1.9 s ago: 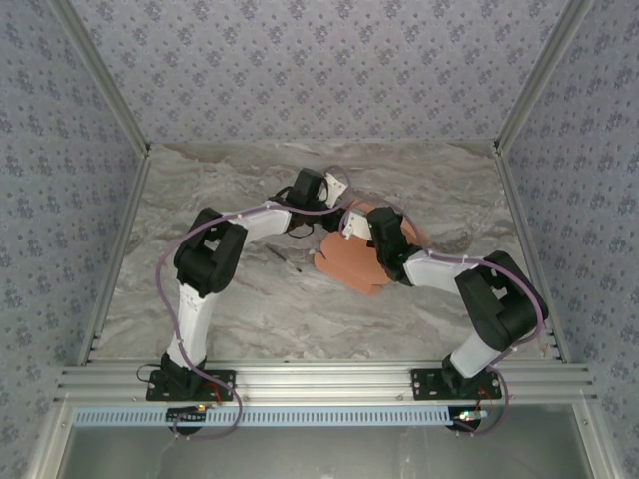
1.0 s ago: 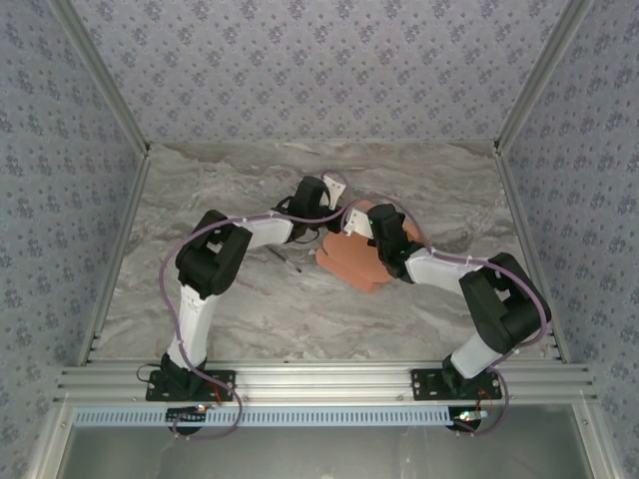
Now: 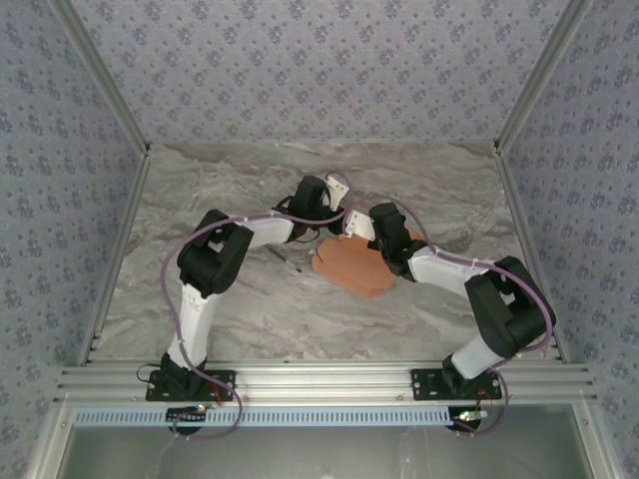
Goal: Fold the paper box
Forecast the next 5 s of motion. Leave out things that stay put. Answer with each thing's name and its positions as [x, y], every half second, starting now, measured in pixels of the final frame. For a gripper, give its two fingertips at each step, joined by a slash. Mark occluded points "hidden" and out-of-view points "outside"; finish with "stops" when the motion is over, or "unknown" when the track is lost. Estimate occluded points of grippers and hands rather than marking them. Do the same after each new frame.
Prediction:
robot's left gripper: [349, 214]/[358, 219] [339, 218]/[351, 224] [340, 221]/[348, 225] [341, 219]/[346, 221] [342, 219]/[345, 219] [343, 217]/[347, 218] [335, 214]/[346, 217] [332, 212]/[346, 217] [333, 210]/[347, 216] [339, 210]/[347, 214] [343, 212]/[347, 213]

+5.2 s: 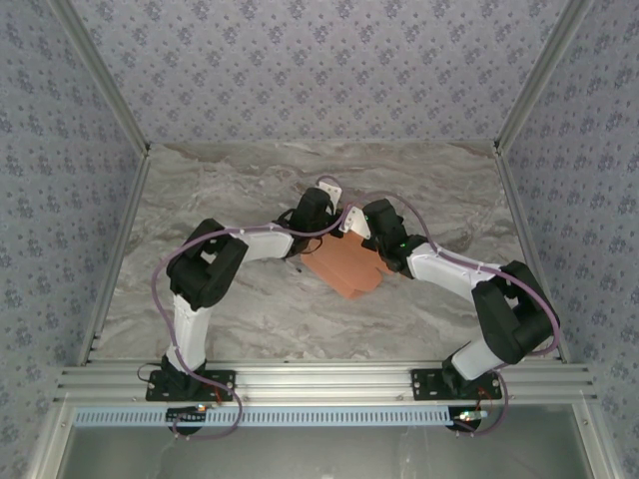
orange paper box: [351, 251] [351, 250] [352, 256] [352, 262] [353, 264] [353, 264] [354, 264] [357, 263] [363, 259] stops
robot's left gripper: [343, 213]/[347, 214] [341, 212]/[344, 212] [333, 209]/[344, 213] [326, 218]/[341, 225] [324, 222]/[339, 230] [333, 234]/[342, 238] [339, 232]/[344, 234] [340, 233]/[345, 236] [338, 232]/[343, 237] [334, 232]/[341, 240] [337, 228]/[345, 234]

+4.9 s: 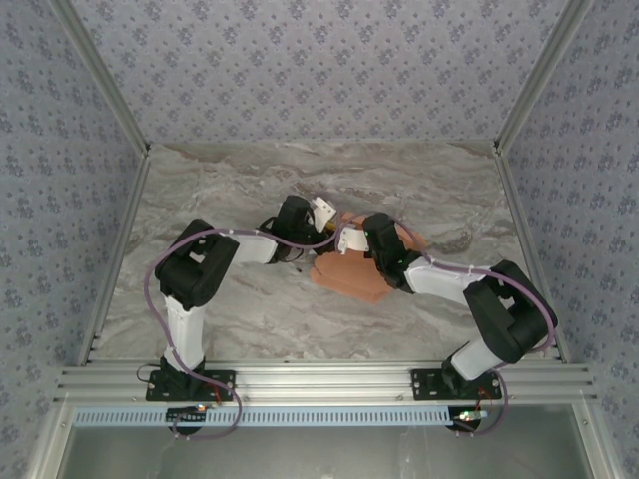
orange paper box: [364, 256] [360, 256] [360, 258] [360, 259] [358, 260] [357, 261] [355, 261] [354, 260] stops
robot's left gripper: [336, 230]/[343, 236] [339, 225]/[343, 228] [340, 226]/[341, 227] [340, 226]/[341, 227] [343, 225]/[344, 226] [329, 226]/[340, 229] [327, 226]/[341, 232] [337, 229]/[343, 233] [342, 226]/[344, 227] [340, 225]/[343, 226] [335, 222]/[337, 223]

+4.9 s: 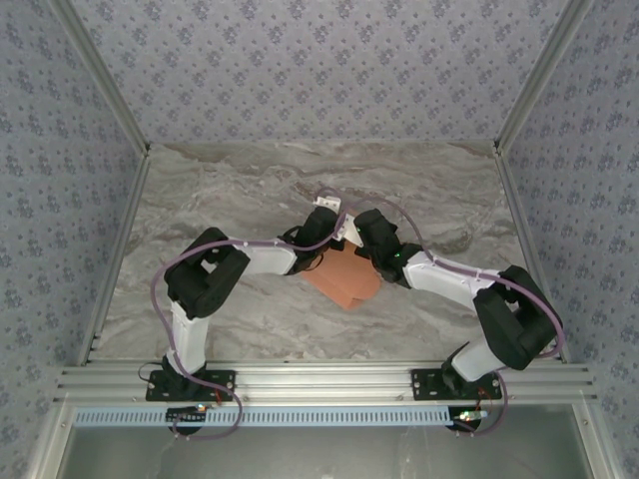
orange paper box: [350, 260] [345, 260] [342, 267] [341, 272] [338, 272] [336, 270] [333, 271] [332, 270] [334, 268] [336, 267] [338, 265]
robot's right gripper: [367, 227]/[368, 226] [363, 227]/[363, 226] [365, 229]/[365, 229] [364, 234]/[365, 234] [363, 239]/[366, 232] [366, 237]/[372, 226] [361, 239]/[365, 228] [354, 239]/[359, 225] [355, 229]/[358, 223] [359, 232]/[363, 224] [364, 228]/[364, 227]

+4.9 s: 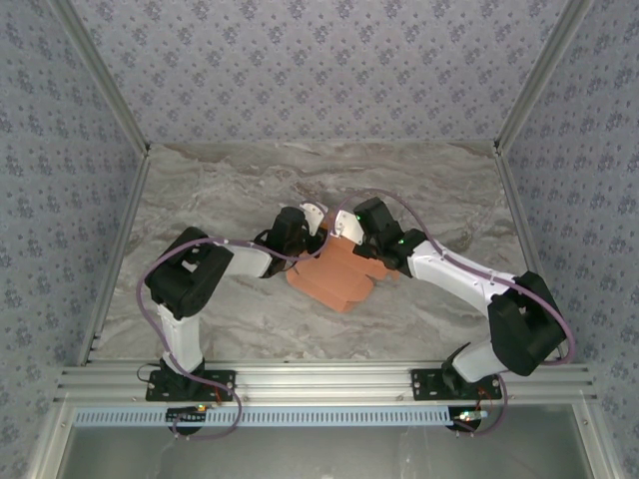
orange paper box: [337, 266] [342, 260] stops
robot's left gripper: [327, 229]/[328, 230] [323, 228]/[329, 232] [318, 229]/[327, 236] [316, 227]/[326, 235] [320, 215]/[330, 222] [322, 213]/[331, 220] [321, 224]/[327, 229] [323, 219]/[328, 222] [325, 216]/[329, 218] [323, 216]/[325, 217] [321, 216]/[323, 216]

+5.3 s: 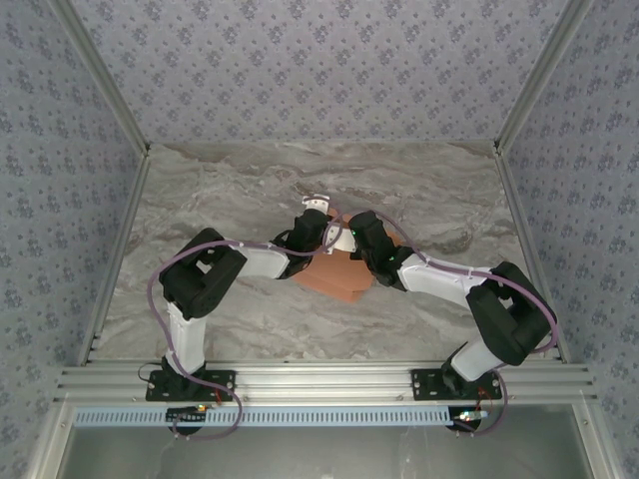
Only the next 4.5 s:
orange paper box: [342, 255] [337, 256] [337, 256] [336, 254] [331, 247] stops
robot's left gripper: [322, 216]/[324, 216] [309, 217]/[322, 220] [307, 229]/[320, 232] [316, 229]/[319, 230] [310, 226]/[311, 226] [304, 225]/[305, 226] stops
robot's right gripper: [356, 225]/[356, 225] [355, 227]/[355, 226] [357, 227]/[357, 227] [356, 227]/[356, 226] [356, 233]/[363, 216] [367, 221]/[391, 208] [347, 216]/[371, 212] [342, 219]/[362, 219] [337, 215]/[353, 218] [357, 245]/[379, 248]

